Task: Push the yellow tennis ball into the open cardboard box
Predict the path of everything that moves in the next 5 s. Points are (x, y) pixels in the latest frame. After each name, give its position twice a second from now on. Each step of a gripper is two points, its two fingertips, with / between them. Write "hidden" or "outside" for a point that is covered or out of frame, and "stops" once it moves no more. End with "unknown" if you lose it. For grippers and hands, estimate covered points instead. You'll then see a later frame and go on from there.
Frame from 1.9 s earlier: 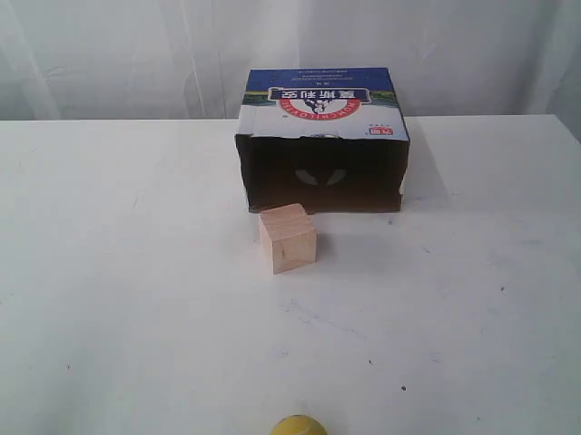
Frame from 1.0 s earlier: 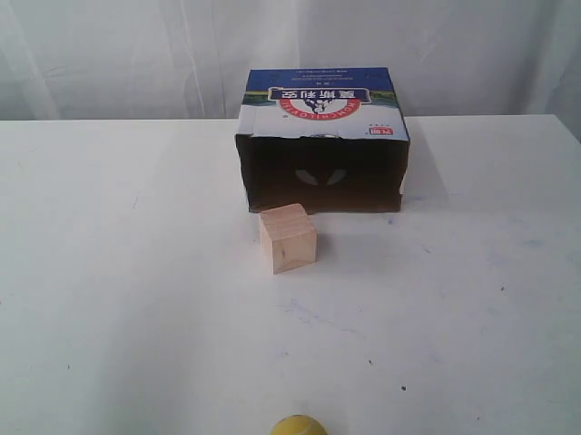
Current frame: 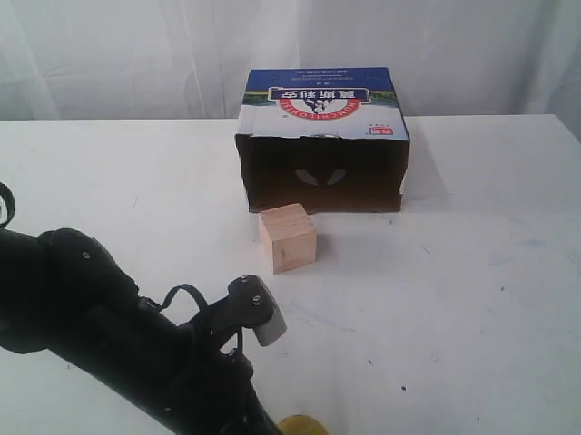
yellow tennis ball: (300, 433) (323, 433) (336, 433) (336, 427) (343, 394) (352, 366) (367, 364) (369, 364) (363, 358) (379, 349) (381, 314)
robot's left gripper: outside (401, 406)/(403, 411) outside outside (447, 353)/(448, 358) (398, 322)/(400, 326) (419, 329)/(421, 333) (451, 270)/(454, 274) (383, 362)/(384, 367) (419, 363)/(420, 368) (447, 300)/(448, 305)

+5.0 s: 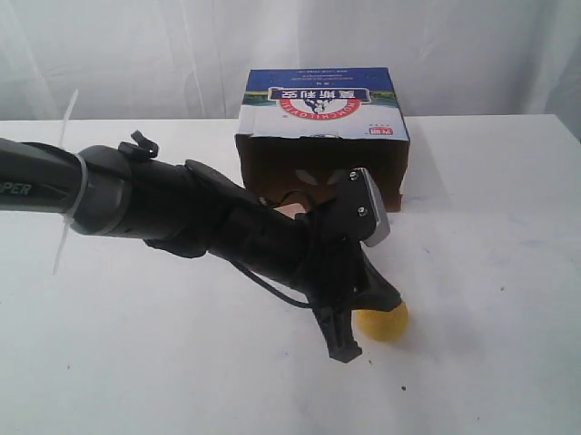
yellow tennis ball: (381, 314) (387, 283) (386, 282) (381, 281) (372, 282) (356, 286) (337, 282) (342, 284) (347, 287) (353, 289) (359, 288)
robot's left gripper: (447, 300)/(448, 305) (447, 251)/(450, 255) (450, 248)/(453, 251) (453, 238)/(455, 241) (426, 223)/(428, 226) (420, 212)/(422, 215) (374, 298)/(376, 302) (395, 269)/(397, 273) (375, 261)/(377, 264) (398, 280)/(400, 284) (404, 287)/(406, 290)

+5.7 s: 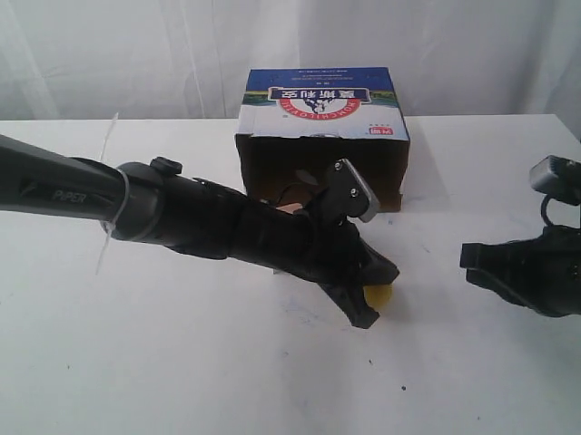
yellow tennis ball: (369, 287) (371, 286) (374, 292) (371, 288) (371, 289) (376, 291) (374, 279) (376, 266) (364, 272) (360, 273) (375, 257)
robot's left gripper: (439, 281)/(442, 285) (439, 208)/(442, 211) (351, 144)/(353, 147) (228, 70)/(232, 72) (114, 76)/(119, 78) outside outside outside outside outside outside
robot's right gripper: (464, 273)/(464, 273) (416, 251)/(416, 251) (376, 266)/(376, 266) (377, 276)/(377, 276) (357, 230)/(357, 230) (361, 275)/(361, 275) (361, 258)/(361, 258) (366, 228)/(366, 228) (325, 233)/(325, 233) (341, 258)/(341, 258) (372, 226)/(372, 226)

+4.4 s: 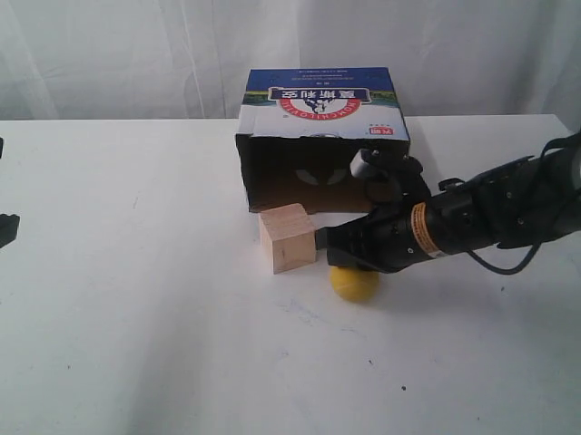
yellow tennis ball: (355, 277) (374, 260) (373, 245) (366, 231) (368, 223) (369, 218) (364, 219) (359, 221) (350, 218) (329, 196) (292, 153)
robot's right gripper: (330, 268)/(330, 268) (371, 233)/(371, 233) (356, 186)/(356, 186) (351, 223)/(351, 223) (372, 207)/(372, 207) (372, 201)/(372, 201) (367, 198)/(367, 198) (339, 183)/(339, 183) (351, 256)/(351, 256) (348, 197)/(348, 197) (354, 210)/(354, 210)

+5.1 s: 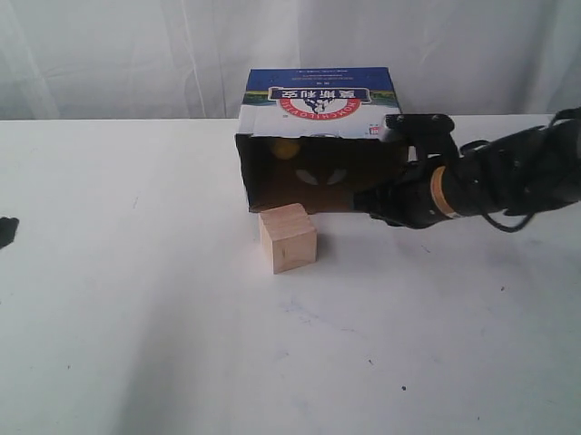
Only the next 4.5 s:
yellow tennis ball: (285, 145) (301, 140) (303, 138) (302, 137) (290, 137) (278, 138) (290, 136) (298, 137) (292, 139) (287, 139)
robot's right gripper: (368, 214)/(368, 214) outside outside outside outside outside stops

